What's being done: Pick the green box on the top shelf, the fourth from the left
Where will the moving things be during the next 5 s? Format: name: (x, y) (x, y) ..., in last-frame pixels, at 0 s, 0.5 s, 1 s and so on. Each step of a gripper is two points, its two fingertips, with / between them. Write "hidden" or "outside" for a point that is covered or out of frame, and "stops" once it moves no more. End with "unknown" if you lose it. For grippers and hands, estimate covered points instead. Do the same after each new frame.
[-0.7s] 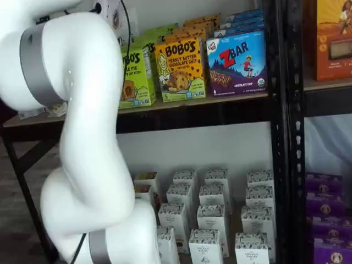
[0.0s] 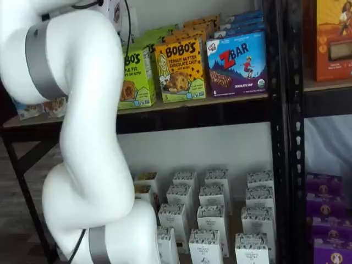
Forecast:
robot gripper: (102, 70)/(110, 62) (102, 70)/(110, 62) (107, 68)/(114, 60) (113, 65)/(119, 59) (116, 65)/(122, 59) (120, 65)/(126, 58) (122, 66)/(128, 59) (123, 68)/(128, 61) (124, 70)/(129, 63) stops

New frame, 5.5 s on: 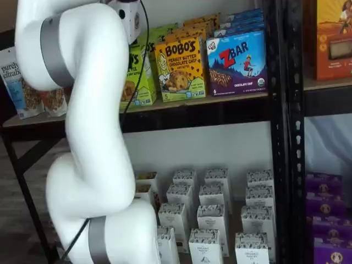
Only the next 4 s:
green Bobo's apple pie box: (130, 77) (130, 76) (130, 75) (130, 75) (128, 76) (127, 76) (126, 79) (125, 82) (124, 84)
robot gripper: (125, 67)/(128, 64) (125, 65)/(127, 62) (124, 63)/(127, 60) (123, 63)/(125, 59) (121, 63)/(123, 59) (119, 63)/(121, 59) (117, 66)/(120, 61) (116, 69)/(119, 64) (115, 71)/(119, 65)

